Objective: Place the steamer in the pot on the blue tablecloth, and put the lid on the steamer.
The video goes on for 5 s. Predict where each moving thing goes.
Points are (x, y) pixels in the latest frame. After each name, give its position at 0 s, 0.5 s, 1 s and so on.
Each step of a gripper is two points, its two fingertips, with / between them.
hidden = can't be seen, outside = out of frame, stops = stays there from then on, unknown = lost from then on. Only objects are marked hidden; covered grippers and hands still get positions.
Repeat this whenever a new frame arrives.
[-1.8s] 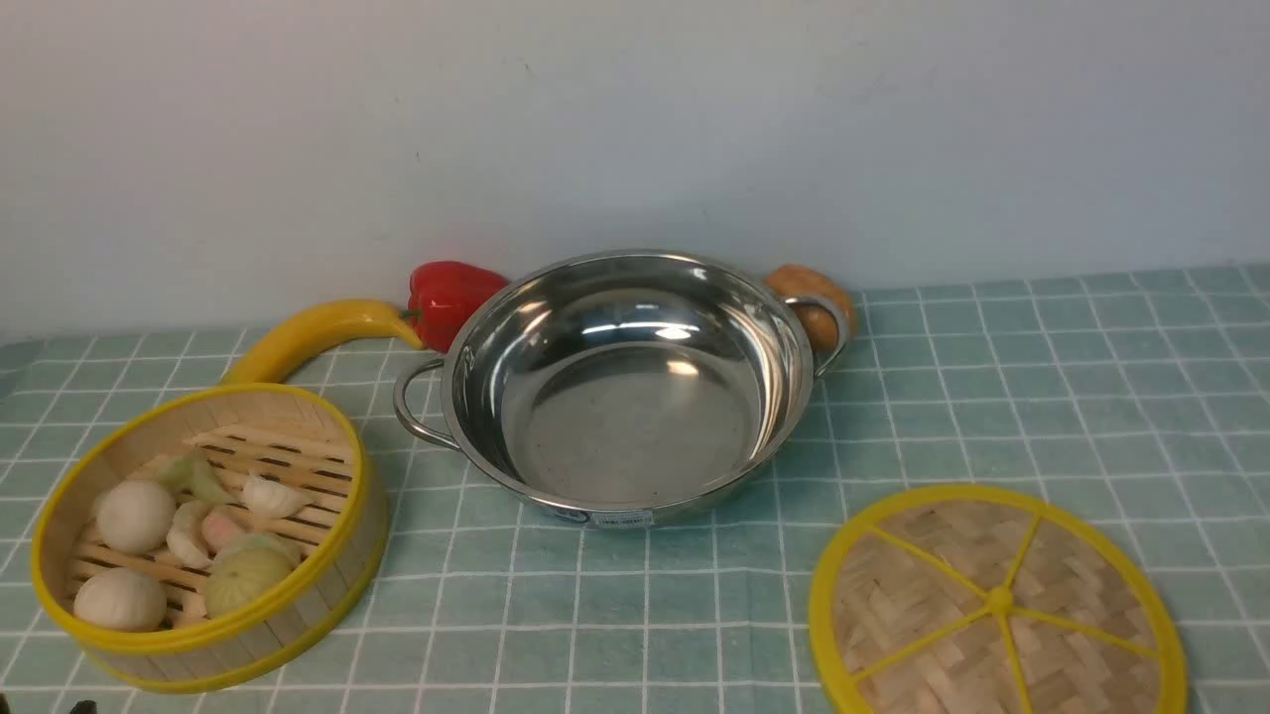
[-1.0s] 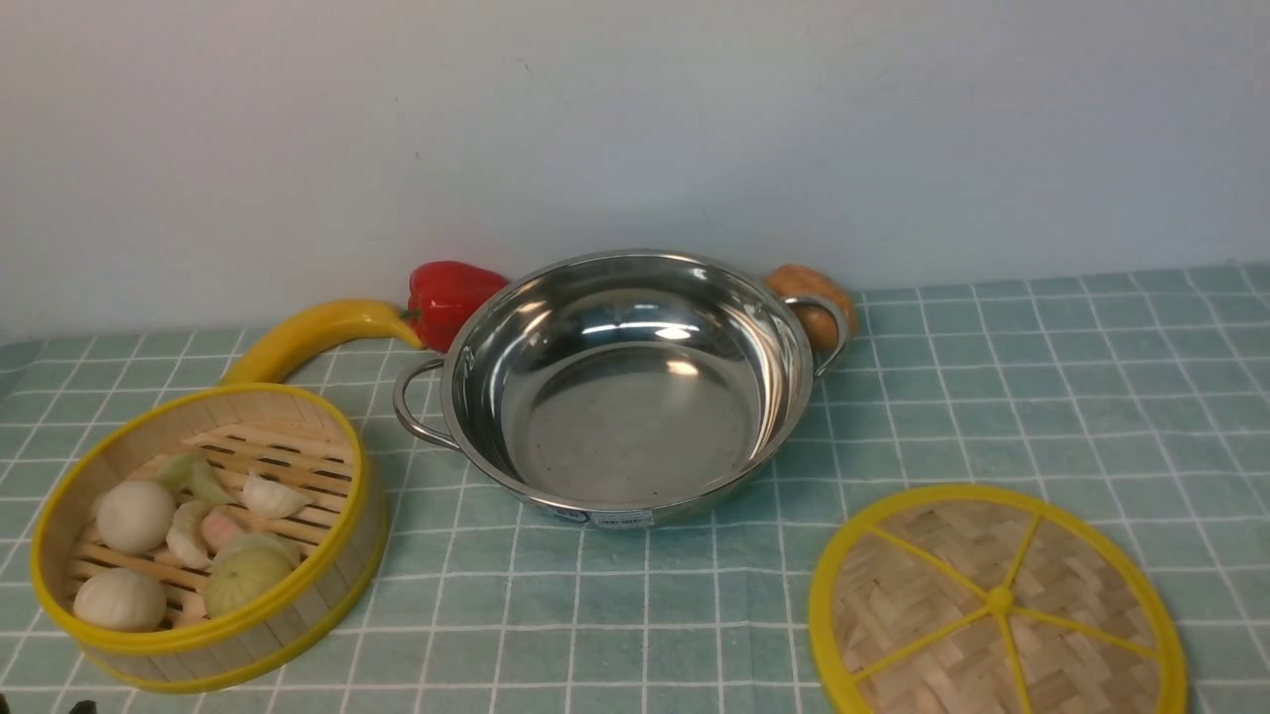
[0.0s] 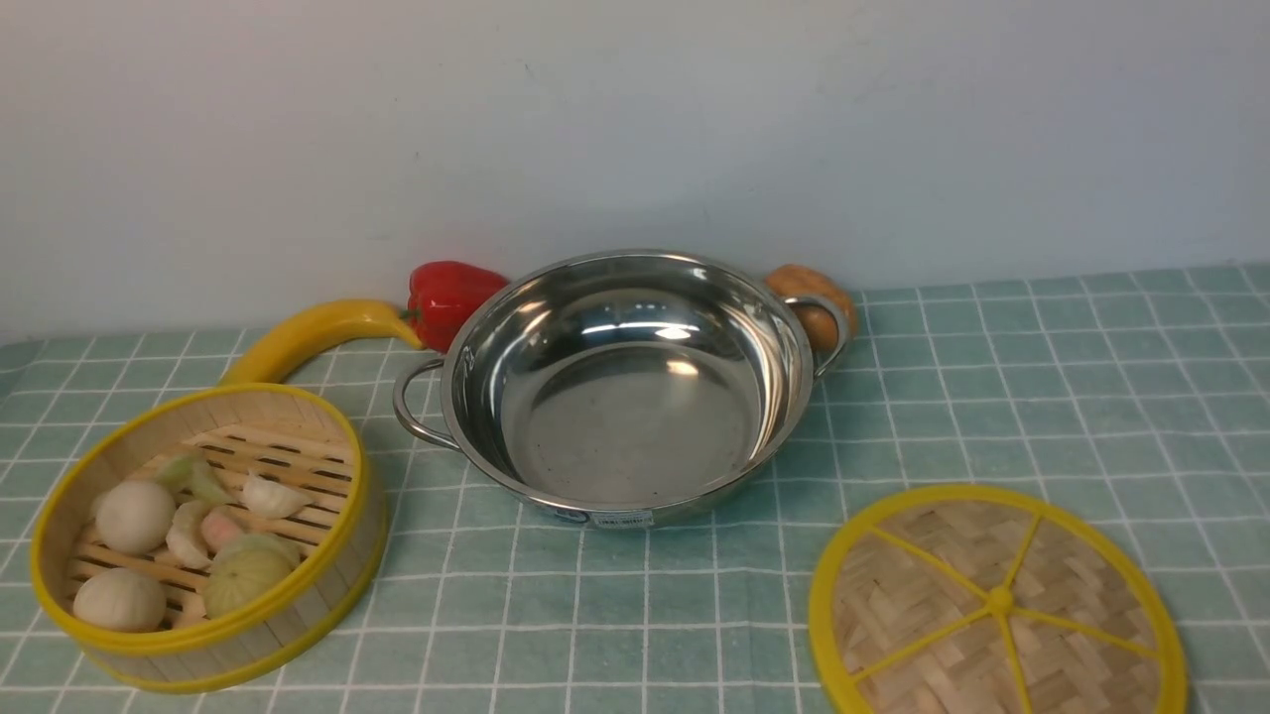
bamboo steamer with dumplings: (210, 537) (210, 537) (210, 537) (210, 537) (208, 537) (203, 463) (198, 389) (228, 333) (397, 355) (566, 376) (633, 385)
robot's left gripper: outside outside outside outside/(29, 424) outside outside/(49, 548) (28, 541)/(39, 538) (96, 277)/(107, 276) (510, 267)/(518, 268) (517, 340)/(525, 342) (509, 334)/(540, 339)
robot's right gripper: outside outside outside outside outside outside outside outside (1263, 677)/outside (1257, 686)/outside (1252, 691)/outside

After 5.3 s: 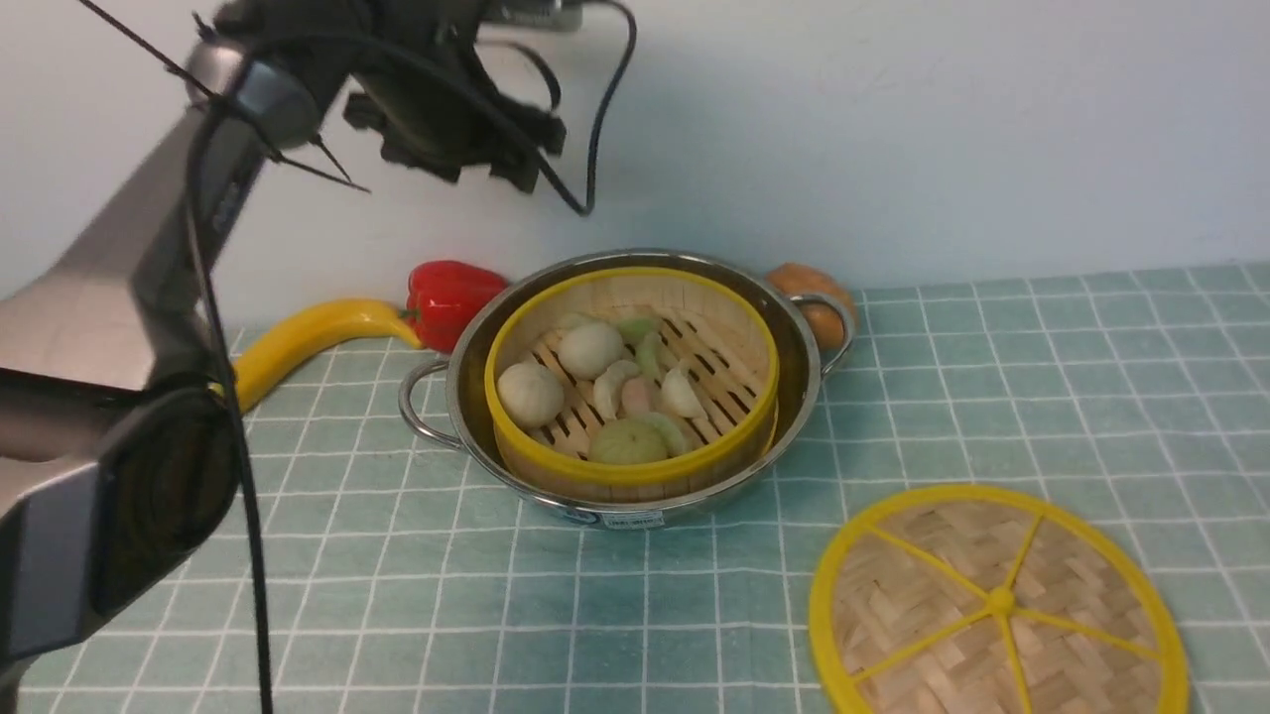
yellow-rimmed woven lid: (998, 615) (998, 615) (998, 615) (998, 615) (1010, 614) (1007, 536) (772, 246) (663, 326) (643, 342) (637, 348) (633, 355)
robot's left gripper: (467, 174)/(533, 185) outside outside (107, 548)/(107, 548) (146, 567)/(146, 567) (145, 567)/(146, 567) (137, 566)/(139, 567) stops
robot's right gripper: outside (1068, 377)/(1110, 378) (1064, 497)/(1107, 493) (1019, 538)/(1062, 525) (983, 593)/(1022, 580) (1047, 562)/(1074, 552) (768, 195)/(792, 190) (658, 293)/(679, 287) (661, 313)/(681, 306) (635, 312)/(654, 304) (628, 317)/(646, 309)

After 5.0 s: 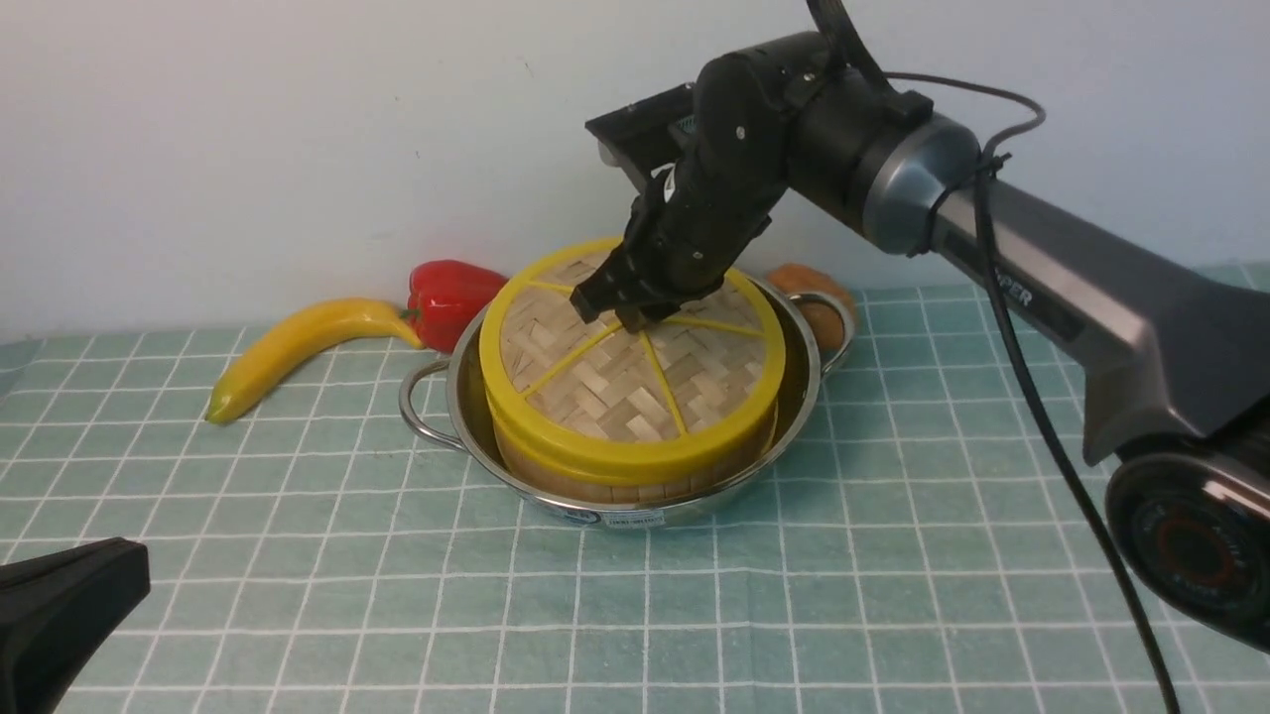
robot's left gripper: (129, 567)/(132, 569) (128, 568)/(133, 570) (128, 568)/(133, 570) (128, 569)/(134, 571) (132, 585)/(137, 587) (133, 588)/(138, 590) (133, 592)/(139, 594) (87, 466)/(98, 469) (78, 453)/(96, 459) stops
robot's right gripper: (628, 317)/(646, 309) (622, 319)/(640, 311) (617, 321)/(635, 312) (614, 324)/(632, 316) (611, 328)/(634, 318) (604, 327)/(645, 309) (598, 192)/(645, 174) outside outside (1235, 323)/(1236, 323) outside

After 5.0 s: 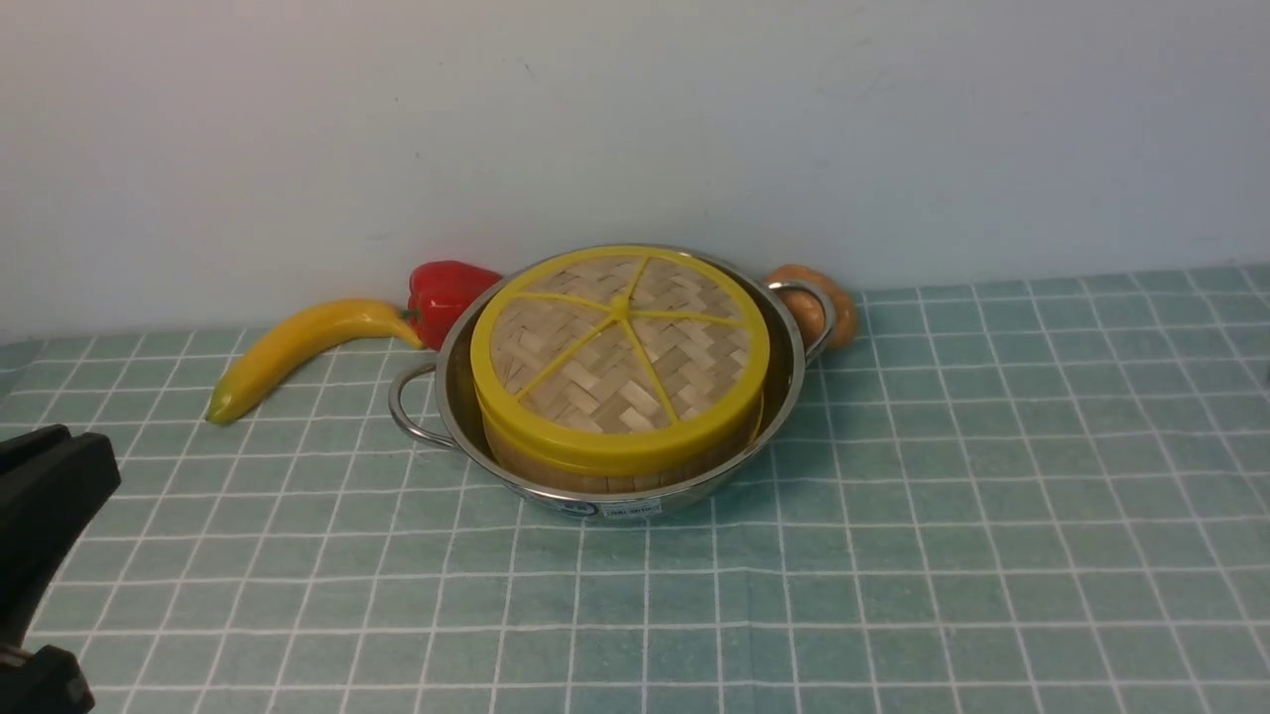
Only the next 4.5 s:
robot's left gripper: (72, 452)/(102, 461) (69, 452)/(104, 461) (71, 451)/(114, 463) (68, 450)/(118, 464) outside (42, 683)/(104, 693) stops

